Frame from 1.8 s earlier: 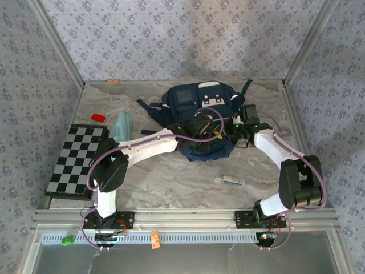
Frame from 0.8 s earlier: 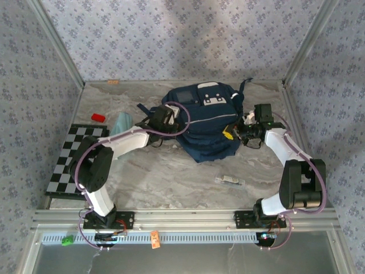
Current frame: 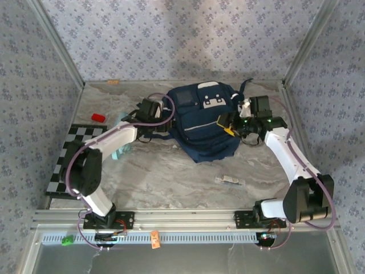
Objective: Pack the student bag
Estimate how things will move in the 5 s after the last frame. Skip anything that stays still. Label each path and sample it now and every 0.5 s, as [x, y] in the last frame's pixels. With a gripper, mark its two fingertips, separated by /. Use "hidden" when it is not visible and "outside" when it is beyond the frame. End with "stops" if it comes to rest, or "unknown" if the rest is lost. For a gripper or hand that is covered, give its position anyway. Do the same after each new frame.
light teal pencil pouch: [120, 135] [120, 135] [121, 136] [129, 143] [140, 151] [140, 151] [179, 143] [219, 136] [242, 133] [241, 136] [246, 134]
left gripper: [171, 130]/[173, 117] [148, 128]/[150, 116] [132, 129]/[136, 117] [129, 140]/[138, 127] [127, 152]/[140, 136] [116, 156]/[132, 139] [152, 152]/[163, 138] [188, 147]/[195, 137] [210, 142]/[213, 136] [212, 137]/[214, 134] [205, 117]/[208, 114]
right gripper: [226, 132]/[217, 123] [200, 141]/[197, 129] [184, 147]/[185, 133] [175, 150]/[176, 137] [157, 155]/[157, 144] [144, 155]/[144, 146] [183, 151]/[184, 144] [222, 146]/[224, 141] [246, 145]/[248, 141] [246, 147]/[248, 142] [250, 146]/[252, 142]

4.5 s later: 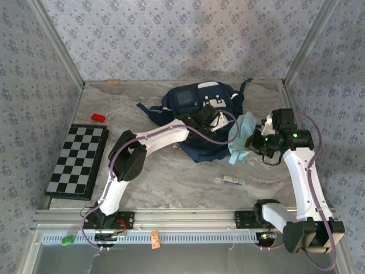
navy blue backpack: [203, 118] [202, 118] [198, 122] [195, 125] [193, 127] [192, 128] [190, 128] [190, 128] [190, 128] [192, 128] [194, 127]
light teal pencil pouch: [241, 136] [246, 134] [220, 131] [203, 125] hidden hidden hidden hidden hidden hidden hidden
left gripper: [212, 137]/[214, 134] [205, 117]/[208, 114] [197, 105]/[200, 102] [194, 104]/[197, 101] [188, 109]/[191, 104] [181, 117]/[183, 109] [174, 126]/[176, 114] [158, 135]/[165, 124] [161, 136]/[168, 127] [164, 135]/[169, 128] [167, 134]/[171, 129]
right gripper: [246, 147]/[248, 142] [250, 146]/[252, 142] [225, 141]/[226, 136] [207, 135]/[208, 130] [206, 140]/[207, 133] [210, 148]/[211, 139] [214, 156]/[215, 144] [201, 155]/[204, 143] [198, 151]/[201, 140] [200, 150]/[203, 140] [201, 149]/[205, 139]

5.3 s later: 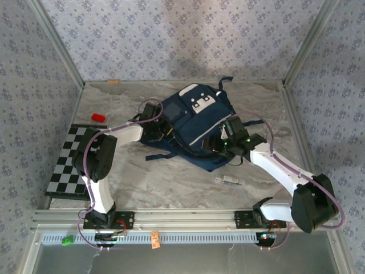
navy blue backpack: [194, 127] [193, 128] [196, 122] [197, 120] [197, 120] [197, 120] [197, 119] [196, 119] [196, 119] [190, 122] [189, 120]
left gripper: [169, 134]/[172, 130] [169, 129]/[172, 124] [176, 133]/[179, 129] [179, 135]/[181, 130] [178, 134]/[181, 129] [178, 133]/[181, 129] [177, 133]/[180, 128] [176, 132]/[179, 127] [175, 131]/[178, 127] [165, 124]/[168, 120] [163, 123]/[167, 117]
right gripper: [202, 149]/[206, 138] [203, 139]/[205, 127] [199, 138]/[201, 126] [189, 149]/[191, 137] [183, 145]/[185, 138] [185, 146]/[186, 142] [186, 145]/[187, 141] [188, 144]/[189, 140] [193, 147]/[194, 143] [207, 154]/[208, 150] [191, 156]/[192, 152]

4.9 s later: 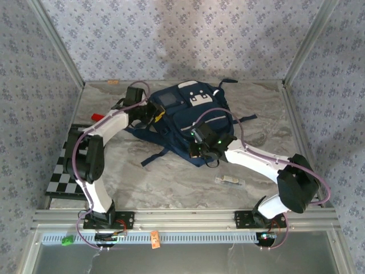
left gripper: [161, 117]/[164, 113] [174, 144]/[180, 135] [179, 143]/[182, 138] [168, 133]/[171, 129] [160, 122]/[164, 116] [158, 137]/[165, 125] [169, 141]/[174, 134] [165, 136]/[168, 131] [161, 139]/[167, 130] [160, 141]/[167, 132] [157, 135]/[162, 130]
right gripper: [191, 156]/[192, 152] [191, 156]/[192, 152] [190, 156]/[191, 152] [199, 155]/[200, 151] [185, 156]/[185, 152] [184, 157]/[184, 153] [184, 158]/[185, 154] [193, 154]/[194, 150] [194, 153]/[194, 149] [197, 151]/[197, 147] [207, 146]/[207, 141]

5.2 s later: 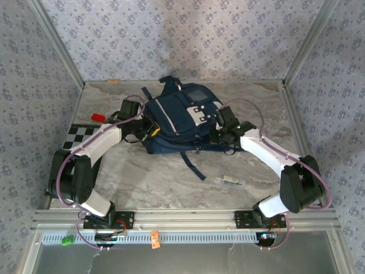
left gripper: [156, 133]/[160, 129] [161, 136]/[165, 128] [168, 137]/[171, 127] [176, 139]/[176, 127] [177, 140]/[178, 129] [178, 141]/[179, 131] [181, 141]/[182, 134] [187, 139]/[189, 134] [190, 136]/[192, 133] [186, 137]/[187, 133] [181, 137]/[183, 133]
right gripper: [211, 143]/[212, 139] [190, 131]/[192, 121] [185, 128]/[187, 117] [184, 127]/[186, 116] [186, 128]/[188, 117] [188, 128]/[190, 118] [190, 127]/[191, 118] [193, 123]/[190, 115] [194, 124]/[191, 117] stops

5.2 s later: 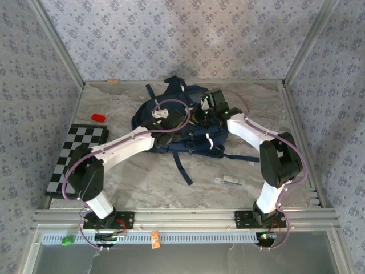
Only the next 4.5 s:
navy blue backpack: [181, 120] [183, 120] [187, 120] [187, 119] [187, 119] [187, 120] stops
left gripper: [179, 137]/[181, 134] [168, 140]/[170, 136] [183, 142]/[185, 137] [188, 143]/[191, 139] [190, 144]/[192, 140] [193, 145]/[195, 141] [196, 145]/[199, 141] stops
right gripper: [193, 124]/[189, 119] [192, 123]/[187, 118] [202, 116]/[196, 110] [205, 121]/[198, 114] [206, 128]/[198, 122] [210, 130]/[201, 123] [220, 124]/[208, 114] [222, 125]/[211, 114] [220, 131]/[211, 121] [218, 135]/[211, 126]

